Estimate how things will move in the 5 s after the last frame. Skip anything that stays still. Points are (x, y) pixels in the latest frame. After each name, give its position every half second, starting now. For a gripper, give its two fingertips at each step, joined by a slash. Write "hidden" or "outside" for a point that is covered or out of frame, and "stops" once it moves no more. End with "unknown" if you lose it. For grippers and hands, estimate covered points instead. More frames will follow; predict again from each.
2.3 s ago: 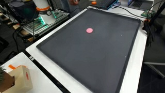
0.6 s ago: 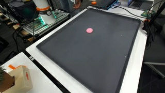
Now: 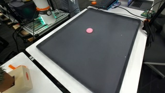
white dough scraper with markers: (73, 1) (73, 0) (74, 0) (79, 0) (87, 3) (92, 6) (94, 9) (96, 13) (97, 15) (99, 17) (101, 19)
gripper: outside outside outside outside outside (91, 6)/(91, 6) (93, 10)/(93, 10) (95, 13)/(95, 13) (97, 16)/(97, 16) (98, 18)/(98, 17) (100, 20)/(100, 20)

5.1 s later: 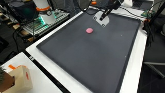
white dough scraper with markers: (101, 19) (98, 21) (93, 22) (88, 23) (83, 24) (81, 25) (79, 24) (79, 23) (80, 20) (81, 14) (82, 9)
gripper: (100, 20)/(100, 20) (97, 23)/(97, 22) (90, 23)/(90, 23) (85, 23)/(85, 23) (82, 23)/(82, 23) (80, 23)/(81, 23) (79, 23)/(79, 23) (79, 22)/(79, 22) (79, 20)/(79, 20) (80, 18)/(80, 18) (82, 12)/(82, 12)

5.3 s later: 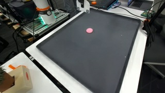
white dough scraper with markers: (83, 5) (84, 3) (85, 2) (87, 0) (89, 5) (88, 14) (88, 21) (87, 24) (87, 26) (89, 27) (92, 28)
gripper: (82, 8)/(83, 7) outside outside outside (89, 5)/(90, 5) (88, 16)/(88, 16) (88, 23)/(88, 23) (87, 26)/(87, 26) (87, 27)/(87, 27) (89, 28)/(89, 28) (91, 29)/(91, 29)

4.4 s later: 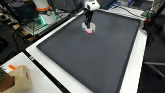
white dough scraper with markers: (89, 27) (91, 28) (92, 28) (91, 28) (87, 28) (83, 27) (82, 26) (84, 23) (87, 18) (90, 11) (94, 8)
gripper: (88, 28)/(89, 28) (91, 29)/(91, 28) (92, 29)/(92, 29) (91, 29)/(91, 29) (88, 29)/(88, 29) (83, 29)/(83, 29) (81, 28)/(81, 28) (83, 25)/(83, 25) (86, 19)/(87, 19) (90, 13)/(90, 13) (93, 9)/(93, 9)

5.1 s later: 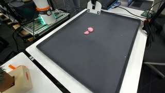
white dough scraper with markers: (94, 8) (96, 11) (97, 13) (97, 16) (98, 18) (100, 18) (101, 19) (100, 20) (97, 23) (93, 27) (88, 30)
gripper: (94, 9)/(94, 9) (96, 12)/(96, 11) (96, 15)/(96, 14) (96, 17)/(96, 17) (98, 19)/(98, 19) (99, 20)/(99, 19) (100, 20)/(100, 20) (100, 20)/(100, 20) (95, 23)/(96, 23) (90, 26)/(91, 26) (85, 28)/(86, 28)

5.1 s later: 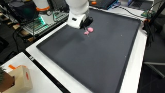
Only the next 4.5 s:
white dough scraper with markers: (86, 31) (83, 32) (81, 33) (82, 32) (82, 31) (83, 29) (84, 26) (85, 22) (85, 15) (87, 6)
gripper: (84, 29)/(85, 29) (82, 31)/(82, 31) (80, 31)/(81, 31) (80, 31)/(81, 31) (81, 30)/(81, 30) (81, 29)/(81, 29) (82, 27)/(82, 26) (83, 23)/(83, 22) (85, 16)/(85, 16) (86, 6)/(86, 6)

